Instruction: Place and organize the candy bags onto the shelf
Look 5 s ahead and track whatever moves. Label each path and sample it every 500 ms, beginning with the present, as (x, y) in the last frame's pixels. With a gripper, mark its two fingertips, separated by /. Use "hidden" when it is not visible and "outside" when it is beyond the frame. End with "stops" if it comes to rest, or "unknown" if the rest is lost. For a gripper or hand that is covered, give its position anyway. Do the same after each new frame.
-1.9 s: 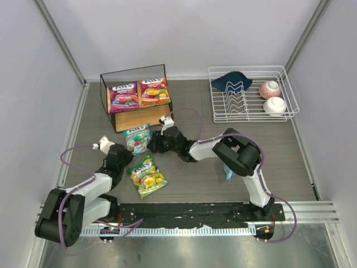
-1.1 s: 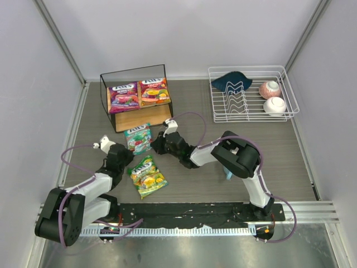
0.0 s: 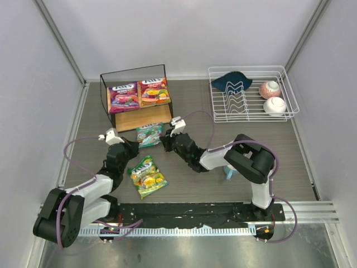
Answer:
teal candy bag: (150, 135) (153, 132) (156, 131) (159, 135) (162, 139) (162, 139) (162, 139) (161, 138) (161, 139) (159, 135) (159, 121)
robot's left gripper: (136, 142)/(137, 142) (137, 136)/(137, 136) (137, 130)/(137, 130) (136, 139)/(143, 136) (138, 148)/(149, 142) (143, 148)/(152, 143) (146, 146)/(154, 143) (152, 145)/(152, 145) (153, 144)/(153, 144) (151, 143)/(151, 143) (153, 129)/(153, 129)
robot's right gripper: (161, 136)/(161, 136) (163, 131)/(163, 131) (165, 127)/(165, 127) (171, 139)/(171, 139) (170, 146)/(176, 144) (167, 143)/(175, 142) (168, 145)/(174, 144) (169, 143)/(169, 143) (171, 143)/(171, 143) (168, 139)/(168, 139) (167, 124)/(167, 124)

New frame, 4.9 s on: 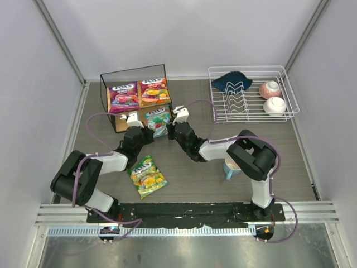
teal candy bag: (159, 122) (158, 118) (158, 114) (158, 112) (158, 115) stops
robot's left gripper: (153, 130)/(153, 130) (153, 126)/(154, 126) (152, 120)/(152, 120) (151, 118)/(153, 118) (147, 122)/(157, 119) (144, 127)/(154, 123) (130, 144)/(141, 138) (118, 155)/(130, 147) (117, 156)/(130, 149) (118, 159)/(131, 151) (120, 160)/(133, 153)
robot's right gripper: (167, 125)/(167, 125) (167, 120)/(167, 120) (166, 115)/(166, 115) (165, 114)/(167, 113) (164, 118)/(171, 117) (170, 121)/(177, 120) (151, 168)/(159, 162) (154, 183)/(162, 176) (159, 178)/(159, 178) (163, 162)/(163, 162) (164, 161)/(173, 159)

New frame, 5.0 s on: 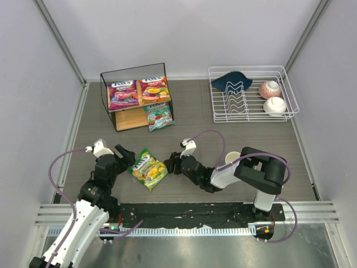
green and yellow candy bag: (148, 170) (143, 171) (143, 171) (146, 162) (148, 153) (149, 150) (150, 151) (151, 151) (151, 151) (150, 150) (146, 146)
robot's left gripper: (120, 160)/(133, 153) (121, 160)/(133, 152) (121, 160)/(133, 153) (126, 162)/(138, 156) (134, 161)/(143, 156) (134, 164)/(142, 159) (138, 160)/(141, 159) (140, 160)/(140, 160) (140, 160)/(140, 160) (140, 159)/(140, 159) (136, 154)/(136, 154)
robot's right gripper: (165, 161)/(173, 159) (151, 174)/(159, 168) (157, 169)/(157, 169) (176, 163)/(176, 163) (163, 153)/(163, 153) (163, 153)/(163, 153) (163, 153)/(163, 153) (161, 154)/(165, 154) (160, 158)/(166, 158) (163, 160)/(163, 160) (158, 154)/(158, 154)

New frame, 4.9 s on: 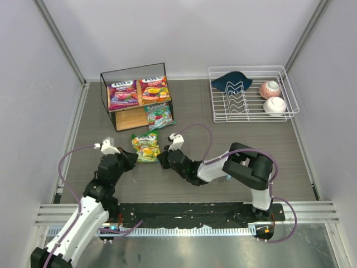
green and yellow candy bag: (146, 147) (142, 139) (138, 127) (138, 119) (137, 116) (134, 116) stops
robot's left gripper: (137, 154)/(137, 154) (134, 153)/(134, 153) (132, 136)/(132, 136) (128, 127)/(128, 127) (126, 125)/(126, 125) (125, 124)/(125, 124) (124, 124)/(124, 124) (123, 125)/(124, 125) (123, 122)/(124, 122) (124, 129)/(128, 125) (124, 136)/(131, 130)
robot's right gripper: (159, 155)/(159, 155) (156, 147)/(156, 147) (153, 132)/(153, 132) (148, 122)/(148, 122) (144, 120)/(144, 120) (142, 121)/(142, 121) (141, 119)/(141, 119) (138, 118)/(143, 116) (146, 126)/(154, 124) (161, 126)/(161, 126) (166, 134)/(166, 134)

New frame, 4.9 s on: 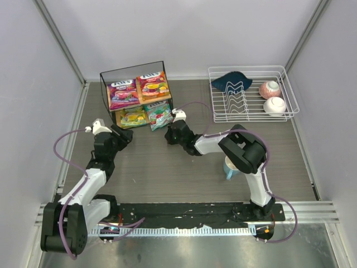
robot's left gripper: (124, 136)/(131, 130) (124, 137)/(131, 131) (123, 137)/(130, 131) (123, 137)/(130, 131) (123, 137)/(130, 131) (123, 139)/(130, 133) (122, 145)/(135, 135) (116, 136)/(130, 127) (105, 139)/(124, 134) (101, 143)/(122, 140) (97, 144)/(118, 139)
robot's right gripper: (166, 136)/(166, 136) (165, 129)/(165, 129) (162, 125)/(162, 125) (160, 123)/(160, 123) (160, 120)/(160, 120) (161, 125)/(164, 125) (161, 132)/(174, 130) (184, 139)/(199, 136) (215, 141)/(232, 139) (239, 138)/(259, 143) (246, 141)/(265, 148)

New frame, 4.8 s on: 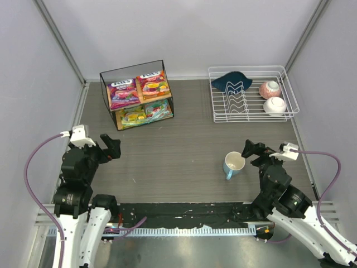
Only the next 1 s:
robot's right gripper: (247, 140)/(266, 147) (237, 143)/(257, 149) (222, 144)/(241, 144)

